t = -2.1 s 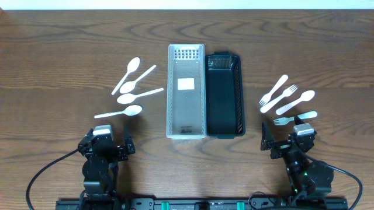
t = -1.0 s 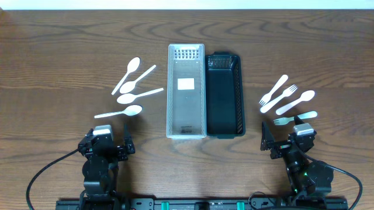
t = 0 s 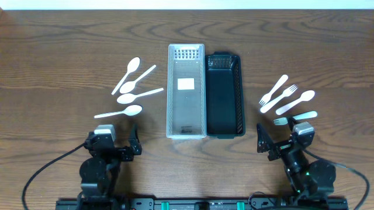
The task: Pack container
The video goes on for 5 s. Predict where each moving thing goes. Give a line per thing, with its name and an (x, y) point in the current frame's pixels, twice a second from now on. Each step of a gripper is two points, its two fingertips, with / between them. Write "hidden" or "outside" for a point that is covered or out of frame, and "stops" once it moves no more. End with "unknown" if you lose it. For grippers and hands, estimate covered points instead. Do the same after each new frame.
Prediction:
pale green plastic fork: (296, 118) (296, 118) (296, 118) (296, 118) (296, 120) (297, 127) (284, 88) (260, 90) (232, 103) (226, 106) (226, 106)
robot's left gripper: (104, 126)/(133, 124) (102, 97)/(133, 94) (99, 86)/(128, 83) (101, 89)/(130, 87) stops
robot's right gripper: (259, 124)/(286, 117) (275, 79)/(308, 80) (286, 86)/(312, 101) (298, 105)/(313, 119) (293, 116)/(304, 128) (298, 125)/(300, 127) (289, 83)/(291, 85) (230, 86)/(232, 86) (239, 76)/(256, 81) (301, 95)/(313, 105) (295, 100)/(305, 109)

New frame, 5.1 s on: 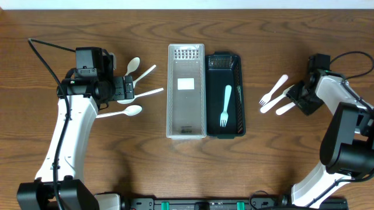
white wide-handled plastic spoon: (296, 102) (296, 107) (256, 90) (226, 85) (220, 100) stops
white plastic fork: (279, 99) (279, 99) (279, 99) (279, 99) (279, 99) (279, 99) (280, 99) (282, 99) (254, 78) (223, 104) (224, 112)
robot's right gripper: (294, 99)/(304, 109) (298, 106)/(299, 107) (274, 64)/(275, 65) (215, 88)/(228, 89) (279, 70)/(296, 78) (288, 90)/(300, 100) (280, 93)/(291, 103) (284, 99)/(286, 100) (244, 70)/(244, 70) (215, 87)/(231, 88) (277, 65)/(291, 75)

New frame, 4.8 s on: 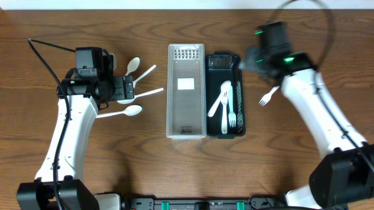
white plastic fork: (273, 90) (273, 90) (273, 90) (277, 87) (234, 68) (216, 99) stops
robot's left gripper: (101, 89)/(130, 87) (101, 89)/(130, 87) (101, 89)/(130, 87) (101, 89)/(130, 87) (101, 89)/(130, 87) (103, 105)/(131, 98) (99, 106)/(125, 97) (108, 103)/(125, 109) (110, 102)/(123, 114) (115, 108)/(126, 120) (120, 115)/(122, 117)
robot's right gripper: (251, 58)/(269, 64) (270, 80)/(281, 91) (268, 87)/(277, 94) (277, 85)/(278, 86) (230, 74)/(231, 74) (215, 83)/(235, 85) (300, 64)/(321, 79) (318, 69)/(340, 87) (320, 66)/(342, 83) stops

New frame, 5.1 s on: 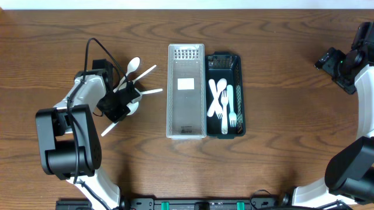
white plastic spoon: (120, 118) (145, 115) (175, 106) (180, 106) (178, 113) stops
white plastic spoon: (138, 94) hidden hidden hidden (138, 94) (138, 94) (138, 94) (138, 96) (139, 95) (141, 81) hidden
robot's left gripper: (122, 118)/(122, 118) (138, 114)/(138, 114) (177, 102)/(178, 102) (179, 102)/(185, 102) (138, 71)/(167, 69) (125, 91)/(135, 71) (134, 102)/(135, 85) (135, 104)/(136, 91) (137, 106)/(137, 105) (139, 74)/(140, 74) (177, 85)/(184, 85)
robot's right gripper: (322, 65)/(343, 82) (322, 64)/(343, 80) (320, 64)/(341, 80) (319, 65)/(339, 81) (319, 65)/(339, 82) (318, 66)/(337, 83) stops

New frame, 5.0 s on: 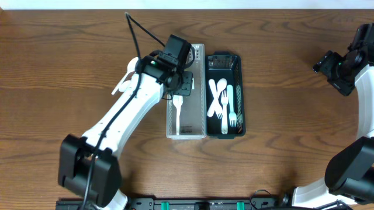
white plastic spoon: (137, 79) hidden (137, 79) (137, 79) (137, 79) (138, 80) (138, 80) (140, 86) (150, 91) (171, 94) (181, 93)
robot's left gripper: (175, 84)/(185, 85) (128, 61)/(148, 47) (130, 79)/(126, 61) (138, 82)/(134, 71) (140, 87)/(136, 76) (137, 88)/(133, 77) (138, 92)/(134, 81) (139, 91)/(139, 90) (138, 80)/(138, 79) (168, 85)/(169, 85) (154, 83)/(163, 86)

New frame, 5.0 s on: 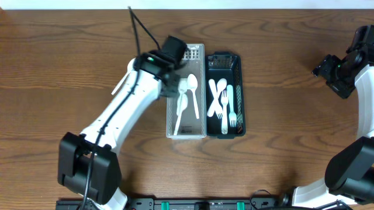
white plastic spoon: (126, 75) (126, 75) (126, 75) (126, 75) (129, 77) (153, 61) (176, 75) (181, 93) stops
robot's left gripper: (154, 83)/(163, 86) (115, 55)/(125, 57) (111, 71)/(129, 75) (117, 77)/(132, 83) (127, 90)/(128, 90) (137, 63)/(138, 63) (175, 84)/(178, 85) (148, 64)/(177, 66) (70, 77)/(114, 73) (42, 110)/(91, 103) (41, 108)/(91, 103)
robot's right gripper: (316, 73)/(334, 88) (316, 73)/(334, 88) (316, 73)/(334, 89) (315, 76)/(333, 91) (315, 77)/(333, 92) (316, 74)/(334, 89) (317, 71)/(335, 86) (310, 57)/(329, 67) (329, 38)/(367, 42) (339, 43)/outside (322, 71)/(361, 77)

